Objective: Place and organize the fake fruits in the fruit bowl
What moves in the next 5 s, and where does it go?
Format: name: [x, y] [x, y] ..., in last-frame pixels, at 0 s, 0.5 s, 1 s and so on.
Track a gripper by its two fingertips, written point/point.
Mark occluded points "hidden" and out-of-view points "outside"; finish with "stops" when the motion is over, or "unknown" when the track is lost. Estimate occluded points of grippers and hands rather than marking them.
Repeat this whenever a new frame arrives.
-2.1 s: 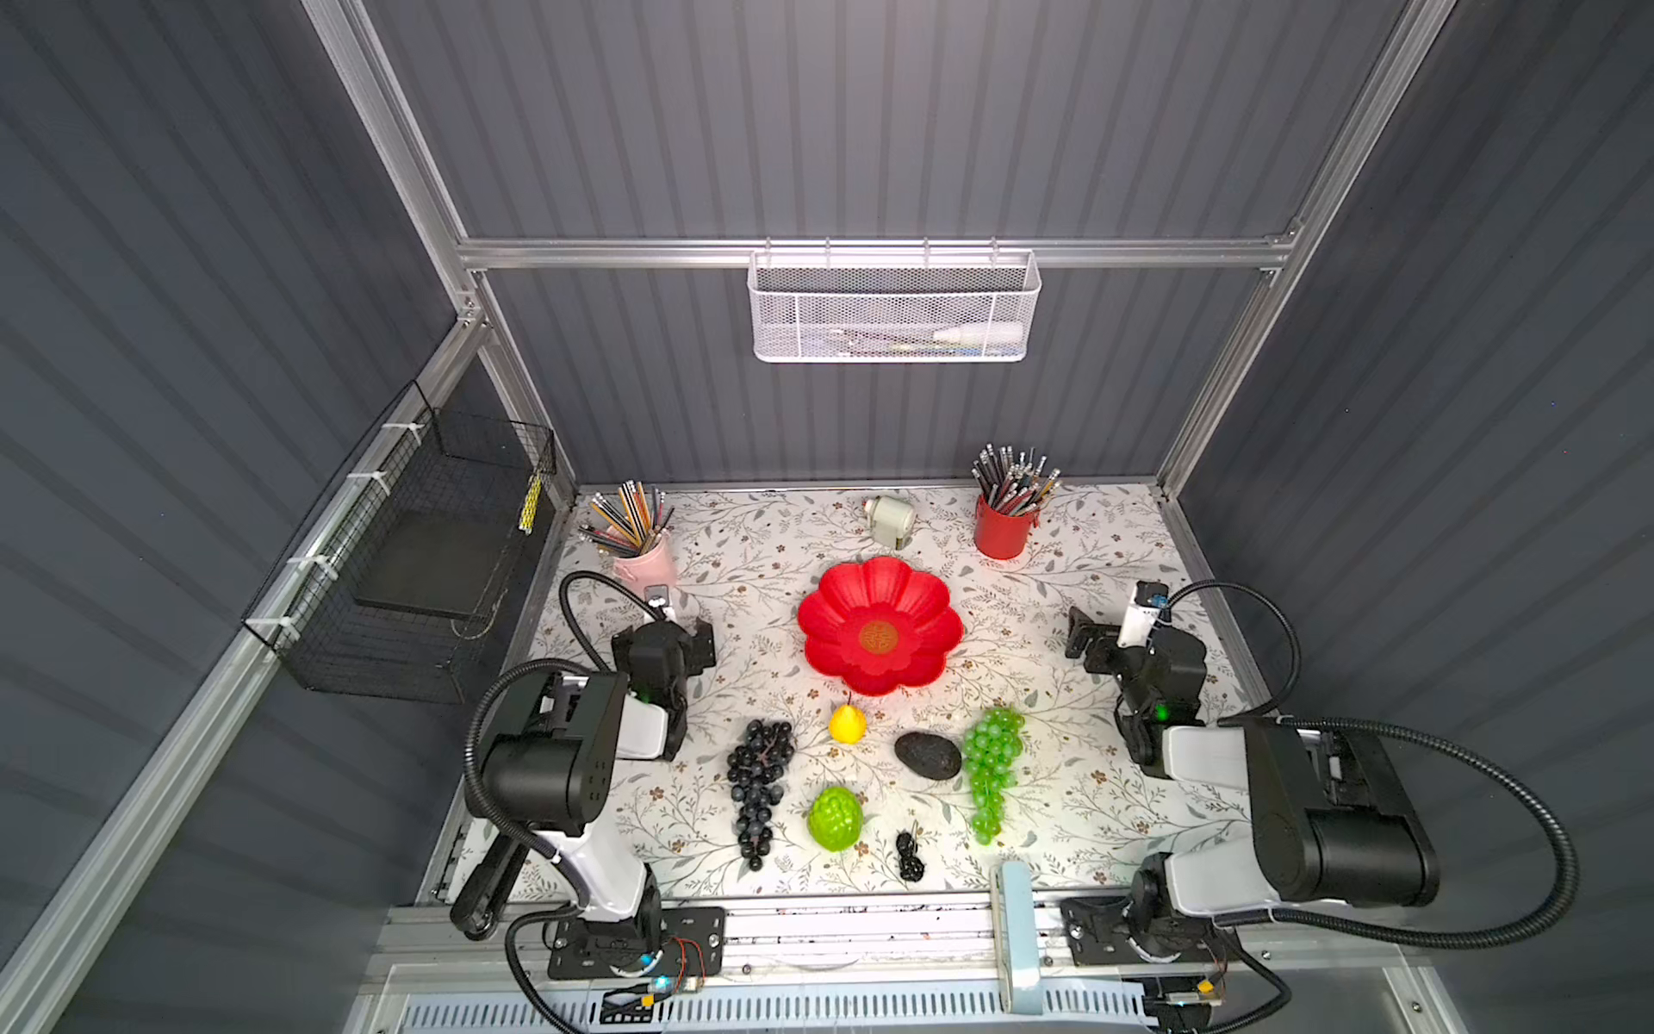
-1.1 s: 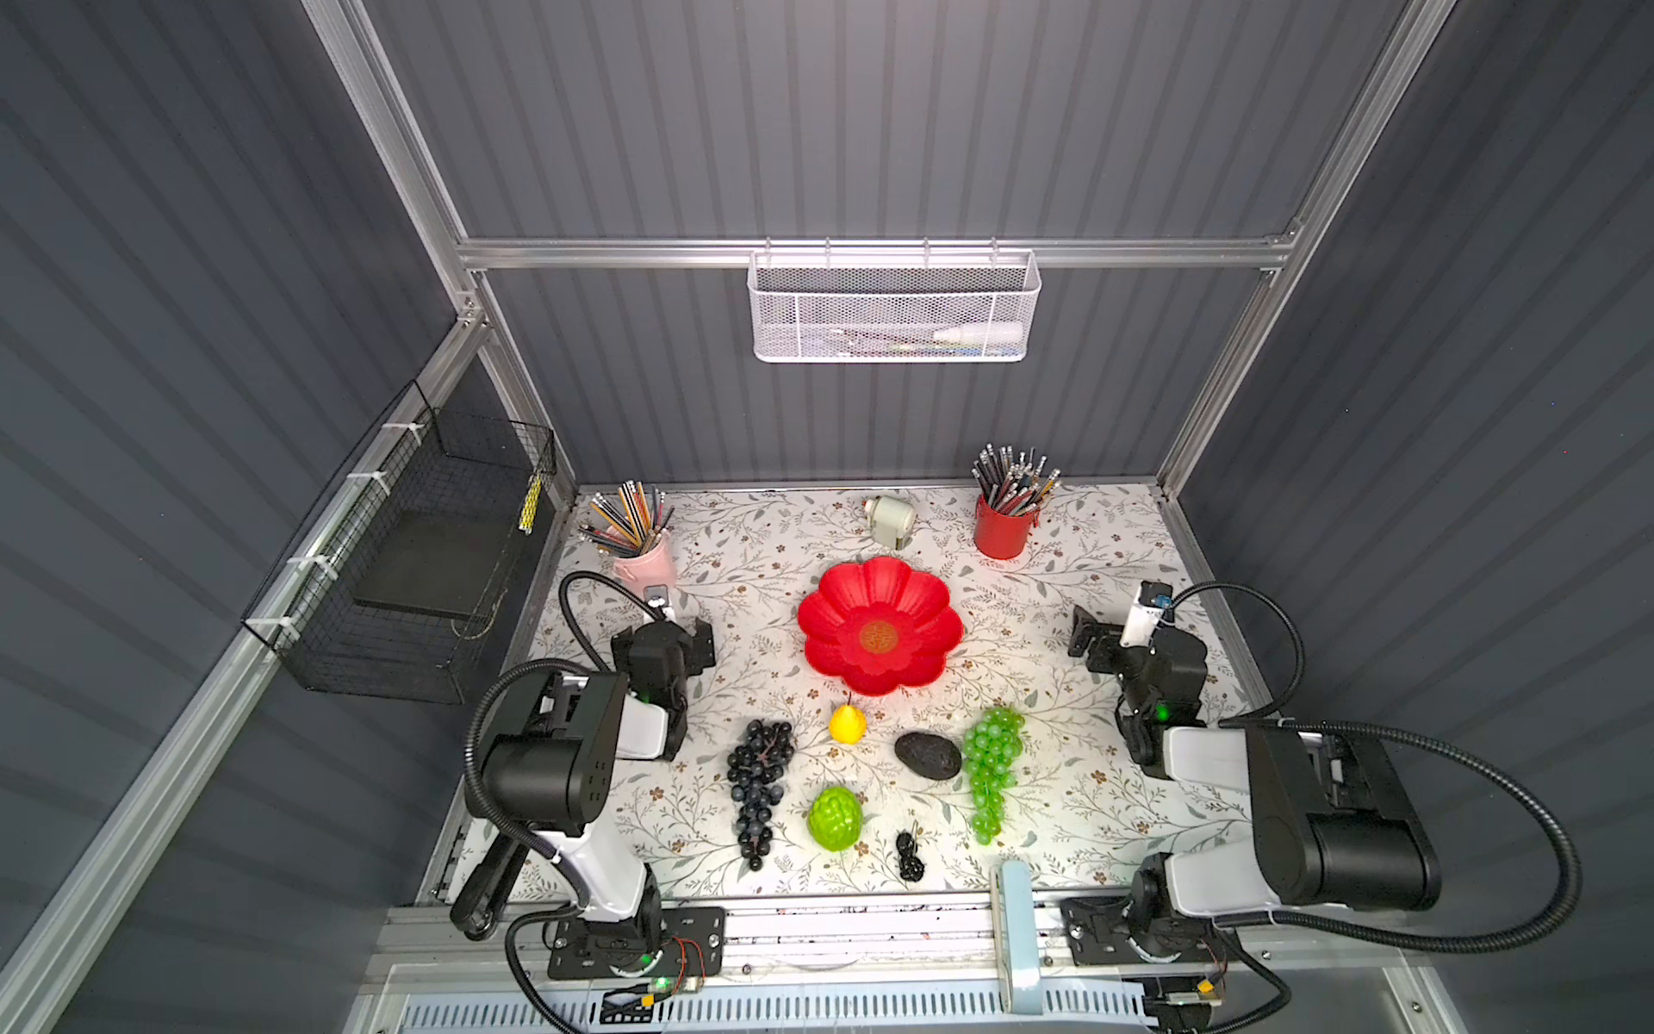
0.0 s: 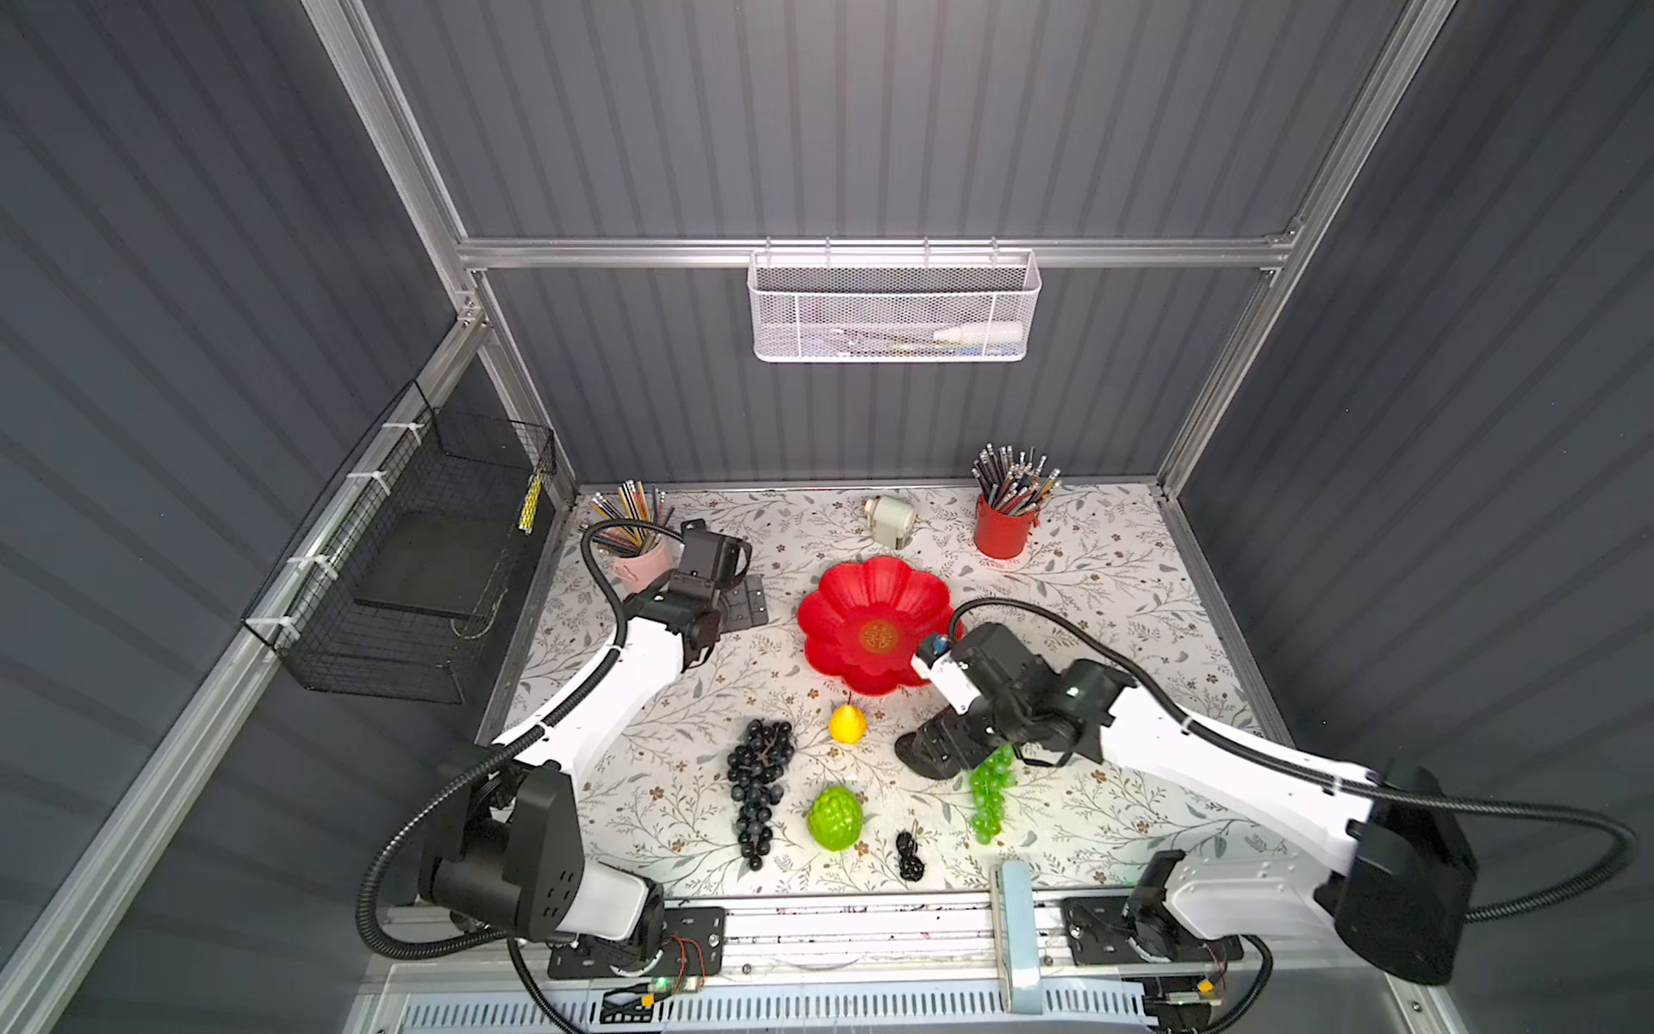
dark avocado: [928, 755] [928, 755] [928, 755] [923, 729] [923, 604] [901, 601] stops
robot's left gripper: [687, 610]/[752, 598] [702, 612]/[766, 599] [704, 615]/[768, 602] [702, 614]/[765, 602] [701, 614]/[765, 602] [700, 619]/[765, 608] [702, 623]/[766, 612] [699, 625]/[764, 615] [718, 630]/[782, 622] [813, 697]/[873, 711] [822, 724]/[874, 743]
robot's right gripper: [919, 747]/[961, 714] [907, 771]/[942, 737] [908, 770]/[934, 745] [907, 744]/[931, 725] [899, 593]/[925, 578] [886, 611]/[907, 591] [879, 622]/[898, 602] [874, 627]/[899, 597] [867, 584]/[903, 547] [905, 630]/[950, 602] [931, 615]/[981, 594]

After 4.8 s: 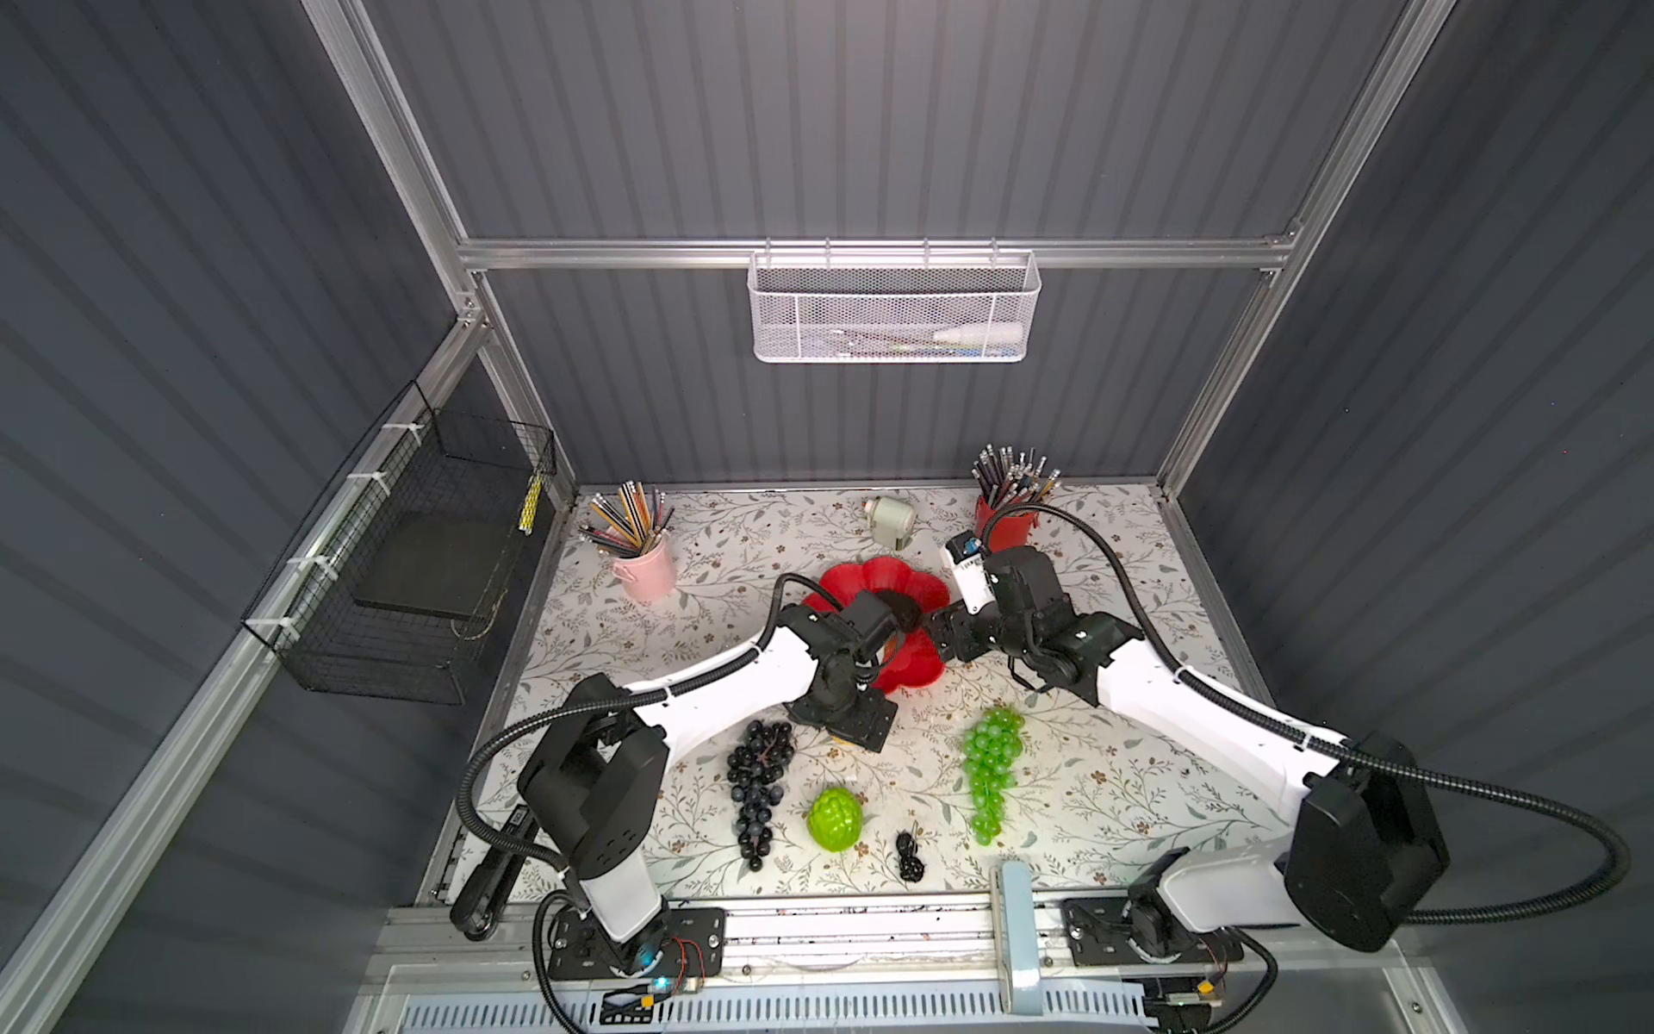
small yellow pear: [848, 724] [848, 726] [848, 728] [831, 692] [845, 618] stops
robot's left gripper: [825, 722]/[879, 741] [827, 723]/[873, 741] [837, 722]/[865, 733] [823, 703]/[852, 709] [833, 618]/[861, 619] [841, 606]/[867, 607] [841, 608]/[876, 608] [836, 597]/[882, 596] [802, 593]/[862, 595] [780, 643]/[834, 645] [770, 664]/[826, 664]
robot's right gripper: [922, 621]/[970, 597] [934, 623]/[983, 603] [932, 624]/[980, 604] [932, 627]/[980, 606] [926, 635]/[973, 612] [924, 636]/[970, 613] [931, 636]/[979, 610] [932, 635]/[980, 609] [921, 644]/[967, 618] [909, 688]/[954, 664] [962, 704]/[1009, 696]

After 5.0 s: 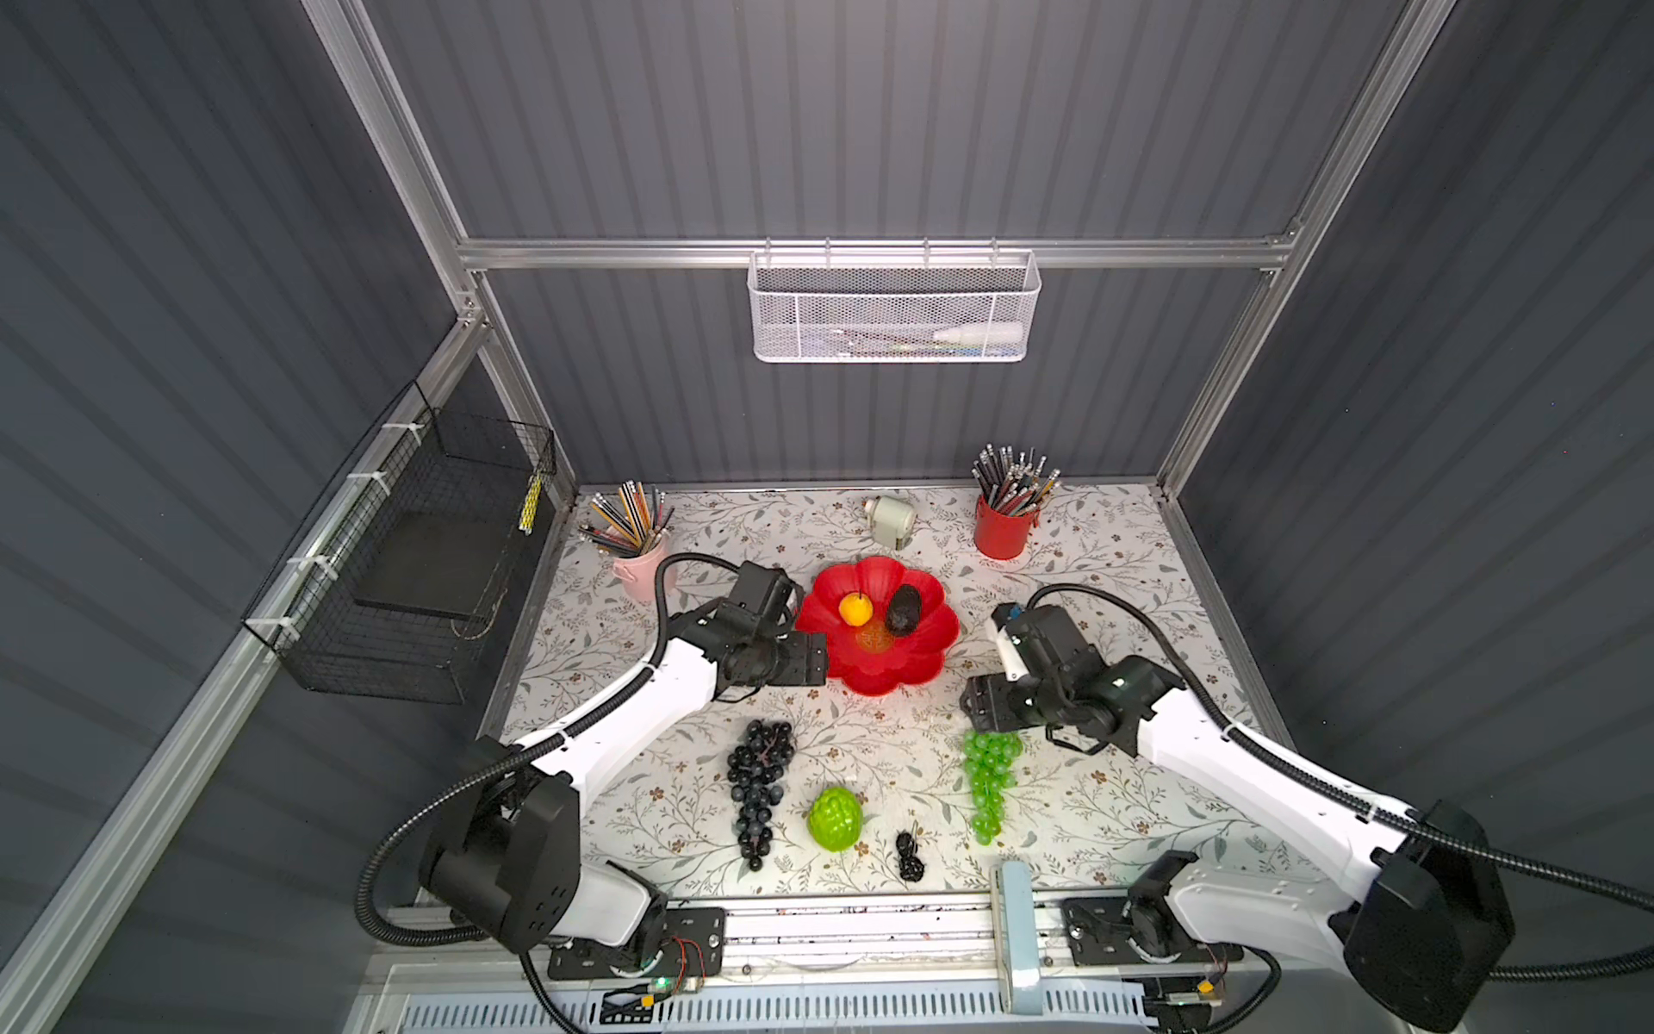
round green fruit: [835, 819] [835, 819] [835, 819] [833, 819] [828, 815] [848, 664] [840, 628] [850, 628] stops
robot's left gripper: [770, 664]/[826, 664] [791, 677]/[844, 678] [817, 768]/[877, 788] [806, 808]/[862, 831] [811, 811]/[854, 827] [831, 664]/[874, 668] [823, 627]/[861, 629] [837, 629]/[872, 631] [830, 625]/[879, 629] [820, 589]/[875, 594] [785, 599]/[845, 606]
robot's right gripper: [962, 703]/[1010, 696] [984, 703]/[1028, 705] [966, 703]/[1011, 701] [950, 686]/[995, 682] [944, 676]/[988, 672] [952, 667]/[998, 663] [946, 660]/[992, 656] [949, 664]/[995, 658] [955, 670]/[1003, 662] [976, 678]/[1016, 673] [1002, 692]/[1034, 693]

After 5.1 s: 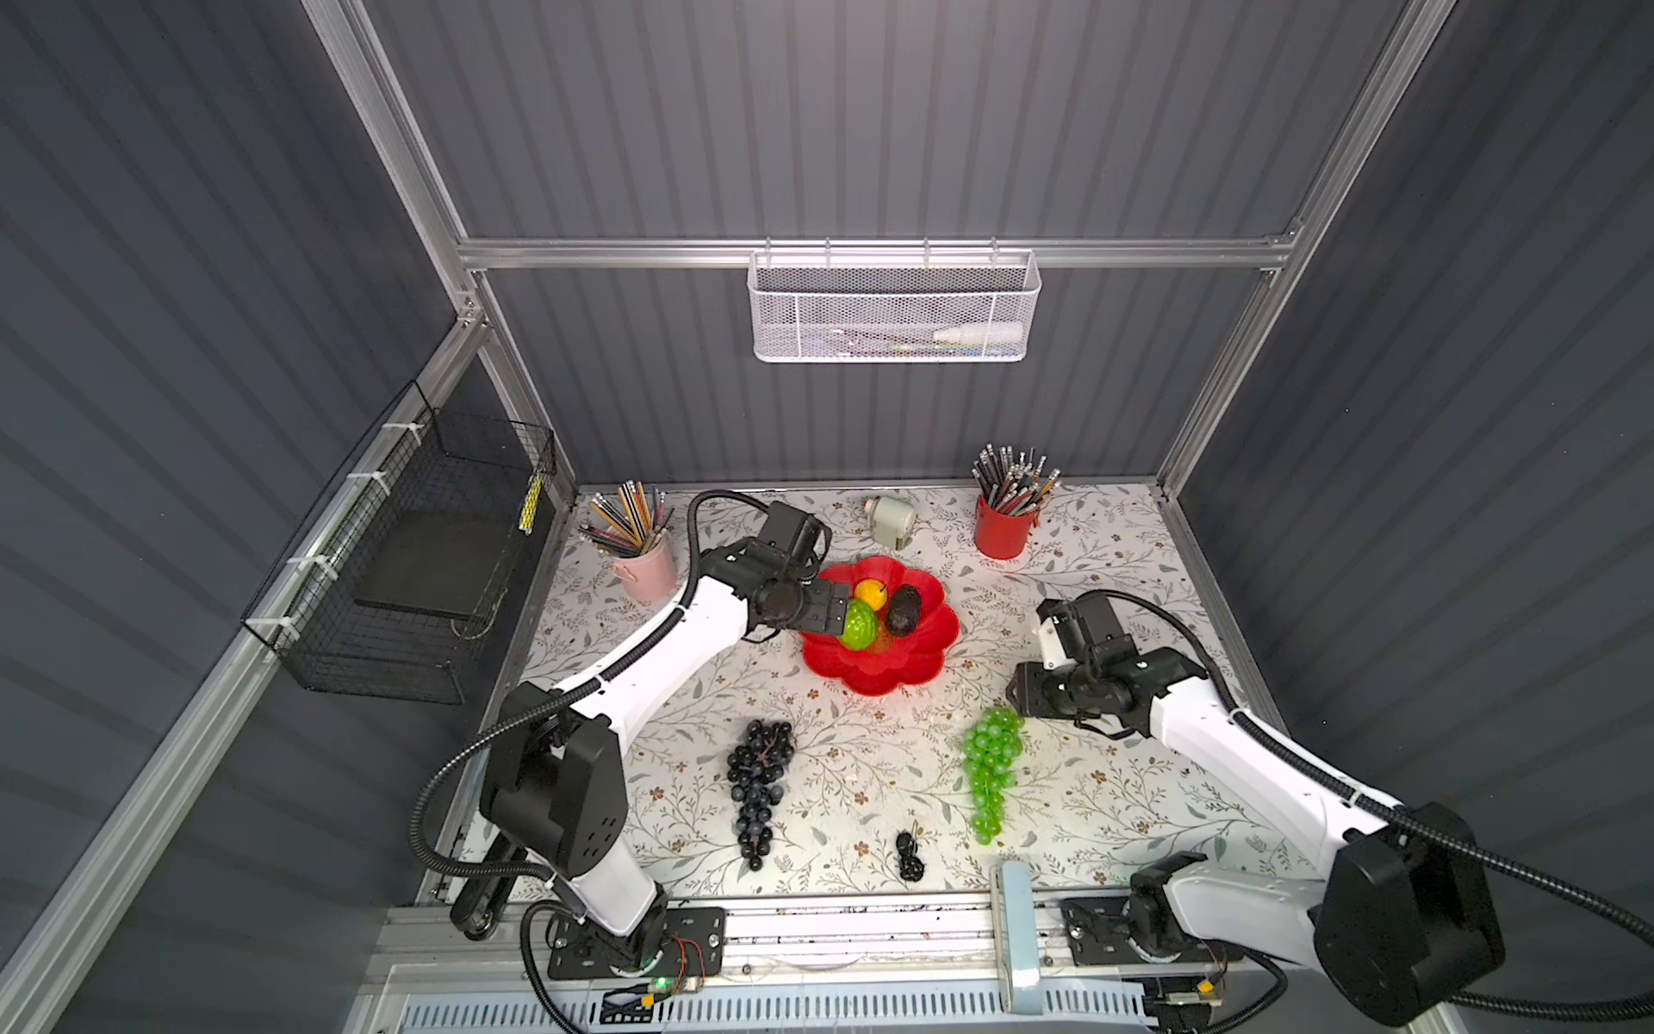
green grape bunch: [990, 768] [988, 768] [987, 766] [989, 765] [1002, 728] [959, 675] [902, 620] [866, 619] [861, 639] [871, 636] [892, 633]
robot's left gripper: [781, 606]/[841, 613] [777, 617]/[837, 624] [776, 619]/[836, 626] [776, 619]/[836, 625] [776, 619]/[836, 625] [774, 619]/[834, 624] [757, 616]/[819, 619] [739, 623]/[803, 625] stops
robot's right gripper: [1007, 694]/[1036, 696] [1004, 715]/[1021, 717] [1007, 713]/[1014, 714] [1015, 710]/[1016, 710] [1024, 675]/[1025, 675] [1004, 596]/[1006, 596] [919, 570]/[921, 569] [867, 585]/[868, 584] [854, 608]/[856, 607] [900, 613]/[901, 613] [922, 621]/[924, 621]

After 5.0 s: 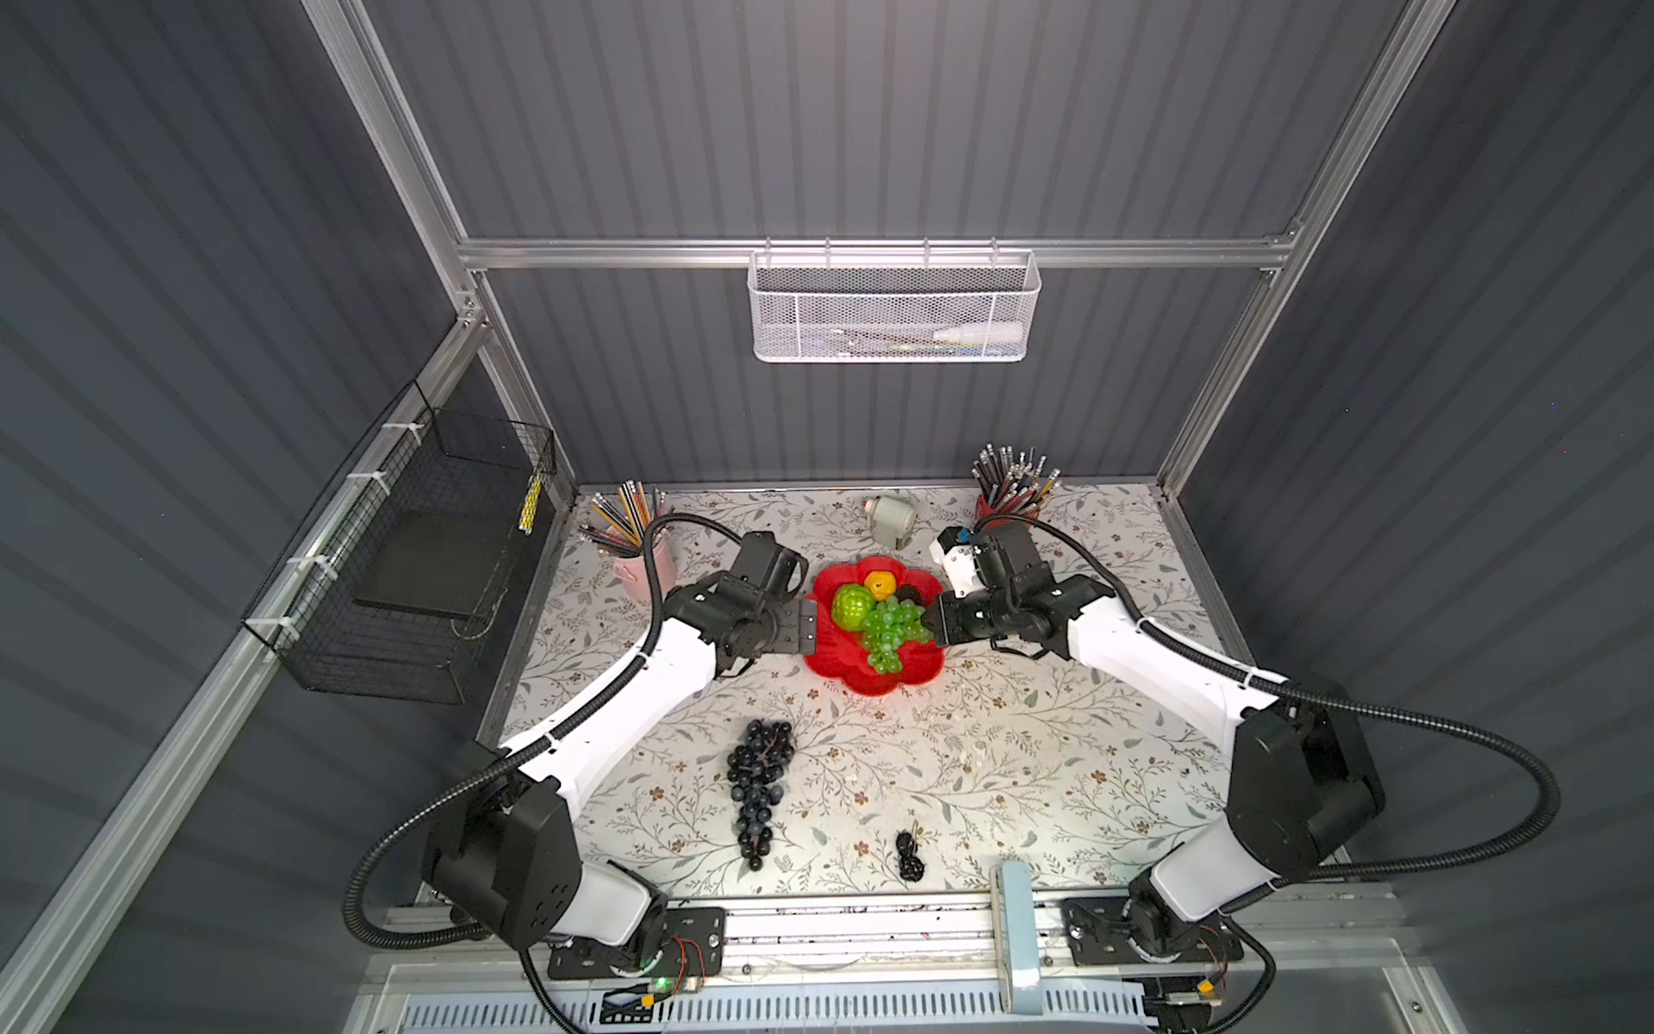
green grape bunch: [892, 633] [899, 636] [897, 646] [873, 644] [845, 636] [849, 642] [870, 645] [890, 651] stops
robot's left gripper: [742, 624]/[806, 625] [746, 625]/[809, 627] [746, 625]/[809, 627] [743, 621]/[807, 622] [739, 625]/[803, 626] [739, 626]/[803, 626] [742, 629]/[806, 630] [749, 627]/[812, 627] [751, 624]/[814, 625] [756, 629]/[818, 630] [760, 661]/[821, 662]
robot's right gripper: [922, 621]/[924, 621] [936, 627]/[937, 627] [898, 613]/[900, 613] [870, 606]/[872, 606] [846, 606]/[847, 606] [864, 624]/[865, 624] [897, 621]/[898, 621] [926, 627]/[927, 627] [930, 614]/[931, 614] [928, 601]/[930, 601] [914, 604]/[948, 593]

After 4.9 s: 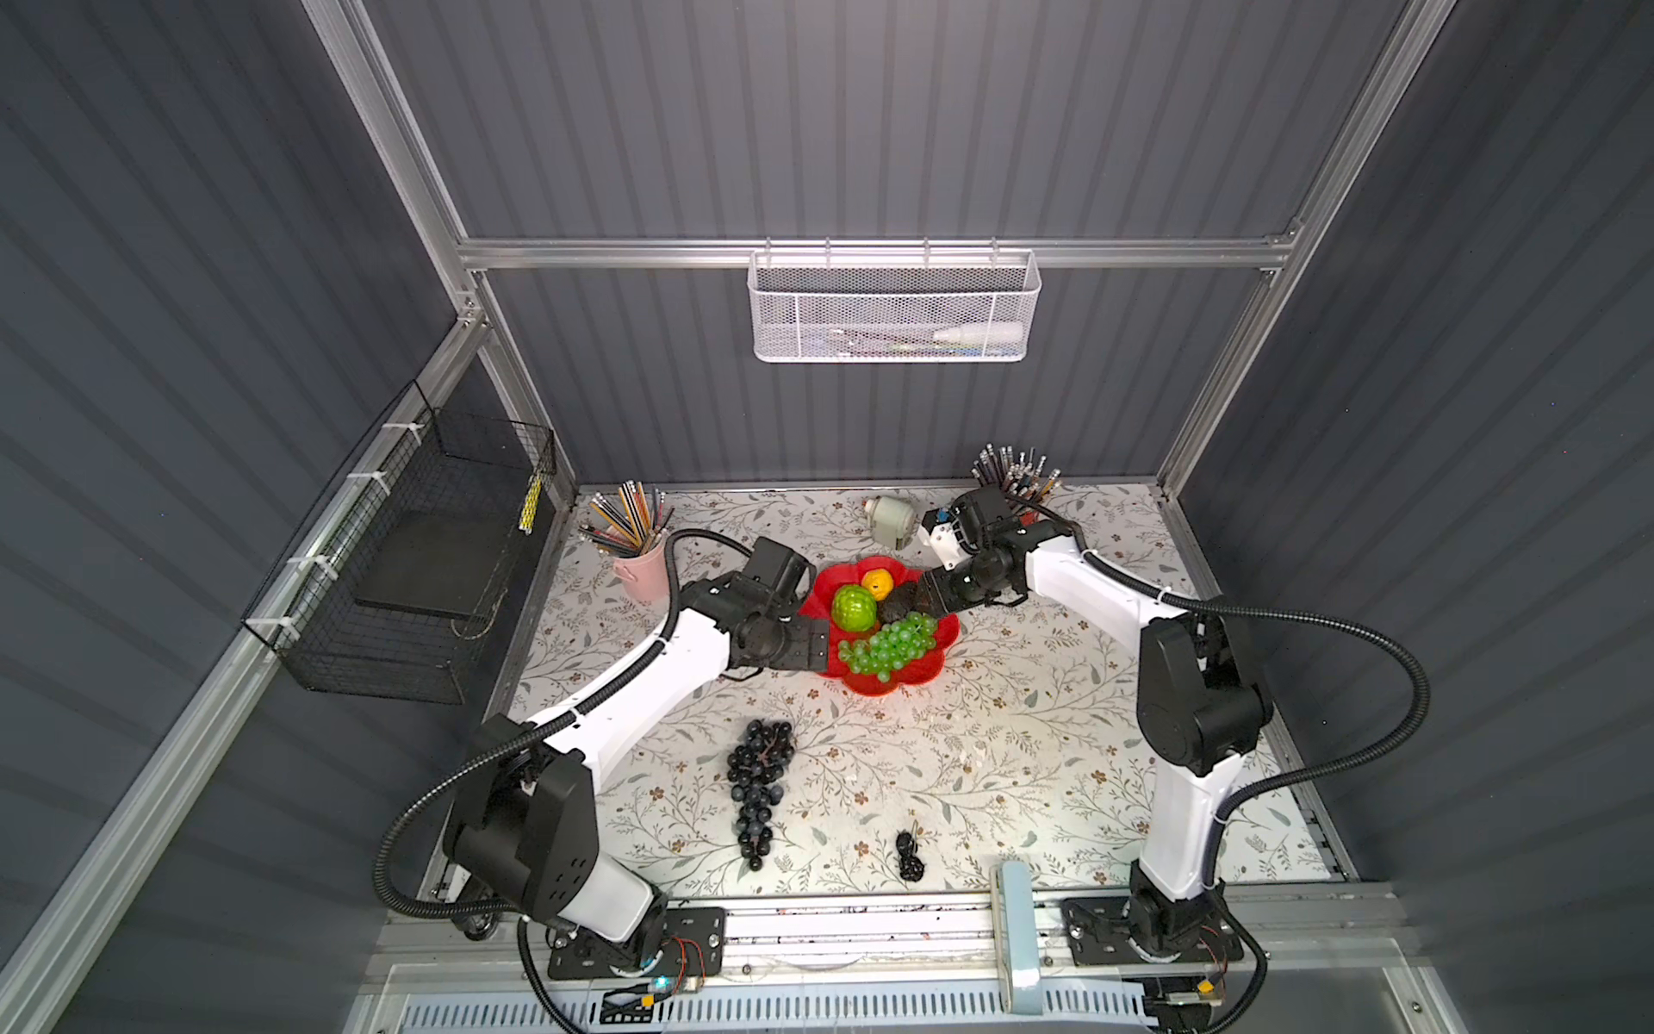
large black grape bunch: [757, 786] [757, 786] [757, 786] [757, 786] [757, 786] [757, 786] [757, 786] [786, 759] [838, 703] [887, 650] [899, 628]
robot's left gripper: [759, 651]/[821, 652] [753, 696]/[806, 698] [768, 723]/[810, 728] [786, 741]/[818, 747] [788, 761]/[812, 766] [781, 754]/[803, 758] [789, 749]/[791, 749] [805, 696]/[806, 697] [861, 621]/[863, 622] [894, 608]/[896, 609] [908, 590]/[910, 591]
robot's right gripper: [915, 606]/[944, 597] [904, 586]/[944, 569] [922, 614]/[963, 599] [920, 621]/[958, 609] [916, 627]/[954, 615] [915, 631]/[952, 619] [915, 635]/[953, 623] [913, 629]/[951, 618] [941, 608]/[978, 604] stops

